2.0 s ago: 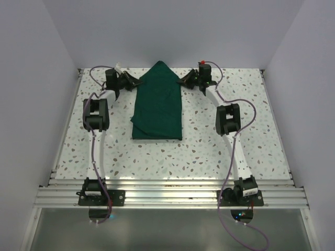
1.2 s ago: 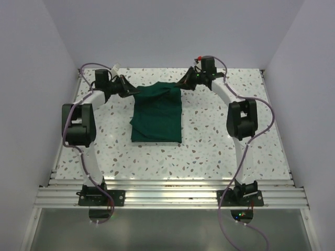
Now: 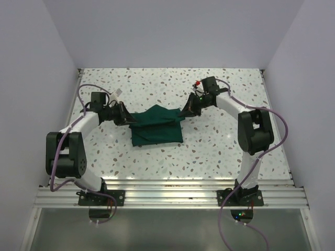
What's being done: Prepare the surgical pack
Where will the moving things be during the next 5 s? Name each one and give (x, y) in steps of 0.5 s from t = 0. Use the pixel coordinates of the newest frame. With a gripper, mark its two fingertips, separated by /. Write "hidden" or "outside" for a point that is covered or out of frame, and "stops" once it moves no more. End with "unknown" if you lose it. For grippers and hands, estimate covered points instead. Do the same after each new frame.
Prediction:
dark green surgical drape: (157, 126) (157, 128) (157, 128) (157, 128) (157, 128) (157, 127) (157, 127) (157, 129) (158, 135) stops
left gripper: (136, 122)/(135, 123) (138, 125)/(133, 129) (132, 115)/(127, 117) (131, 120)/(126, 122) (132, 122)/(127, 125) (132, 122)/(127, 125) (131, 121)/(127, 124) (131, 121)/(126, 124) (130, 122)/(126, 124) (132, 123)/(128, 126) (134, 124)/(130, 127)
right gripper: (178, 115)/(181, 117) (176, 122)/(182, 124) (174, 110)/(188, 113) (159, 99)/(171, 100) (152, 106)/(163, 107) (152, 108)/(158, 109) (152, 107)/(156, 109) (154, 124)/(160, 124) (164, 139)/(173, 139) (175, 112)/(184, 117) (176, 118)/(186, 122)

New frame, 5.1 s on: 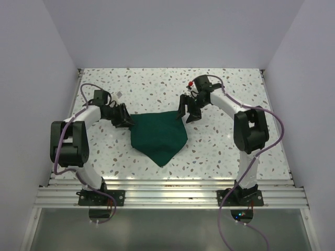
dark green surgical drape: (158, 135) (158, 135) (157, 136) (155, 138) (154, 138) (155, 131) (154, 131) (153, 132) stops
left gripper: (135, 124)/(130, 127) (136, 124)/(133, 127) (135, 126)/(132, 128) (133, 129)/(129, 132) (132, 136)/(128, 138) (135, 143)/(130, 147) (144, 144)/(137, 145) (152, 144)/(143, 143) (162, 145)/(151, 142) (170, 146)/(160, 141) (167, 144)/(160, 139)
right gripper: (176, 119)/(186, 123) (177, 121)/(182, 124) (177, 124)/(181, 126) (177, 130)/(182, 133) (175, 134)/(182, 137) (166, 114)/(175, 118) (175, 119)/(185, 124) (183, 124)/(196, 131) (190, 130)/(203, 138) (192, 136)/(205, 143) (189, 136)/(201, 144)

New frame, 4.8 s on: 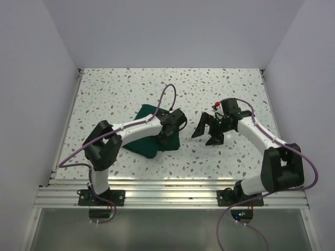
left gripper: (167, 145)/(160, 140) (166, 142)/(159, 138) (165, 138)/(159, 135) (166, 144)/(154, 136) (164, 146)/(152, 139) (162, 144)/(155, 140) (161, 143)/(156, 140) (161, 141)/(157, 138) (161, 140)/(157, 137) stops
right gripper: (192, 138)/(205, 145) (185, 133)/(193, 141) (177, 128)/(180, 136) (176, 128)/(179, 135) (177, 129)/(180, 136) (177, 128)/(178, 134) (169, 130)/(171, 135) (167, 130)/(169, 134) (170, 130)/(172, 133) (173, 129)/(174, 132) (165, 131)/(167, 135)

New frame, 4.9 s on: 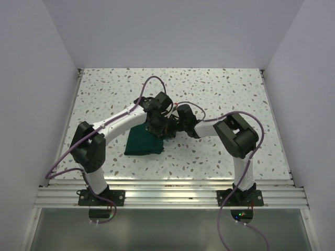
dark green surgical drape: (149, 130) (152, 131) (152, 131) (151, 132) (151, 133) (151, 134) (151, 135) (152, 137) stops
left gripper: (160, 138)/(157, 135) (163, 138)/(159, 136) (164, 137)/(160, 135) (165, 138)/(161, 136) (165, 139)/(162, 137) (164, 140)/(160, 138) (164, 142)/(161, 140) (167, 145)/(163, 143) (170, 148)/(164, 145) (170, 151)/(165, 149) (171, 155)/(166, 152)
right gripper: (163, 133)/(165, 136) (174, 124)/(175, 126) (170, 124)/(172, 127) (168, 124)/(170, 126) (172, 126)/(174, 128) (173, 125)/(174, 127) (174, 124)/(175, 126) (175, 123)/(176, 125) (175, 121)/(176, 124) (175, 120)/(177, 122) (174, 118)/(177, 121)

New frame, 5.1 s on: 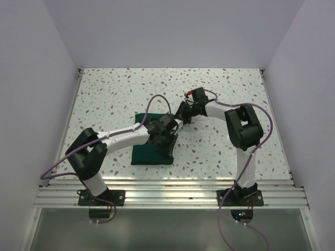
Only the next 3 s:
dark green surgical drape: (153, 139) (155, 138) (156, 136) (157, 135) (158, 133) (157, 121) (159, 118)
left gripper: (171, 155)/(166, 153) (169, 154)/(162, 153) (166, 154)/(158, 152) (173, 159)/(165, 156) (160, 164)/(157, 163) (155, 152)/(152, 151) (151, 146)/(142, 146)
right gripper: (174, 117)/(177, 121) (178, 118)/(180, 121) (181, 119)/(184, 122) (180, 119)/(182, 121) (179, 121)/(182, 123) (179, 120)/(182, 122) (183, 119)/(190, 123)

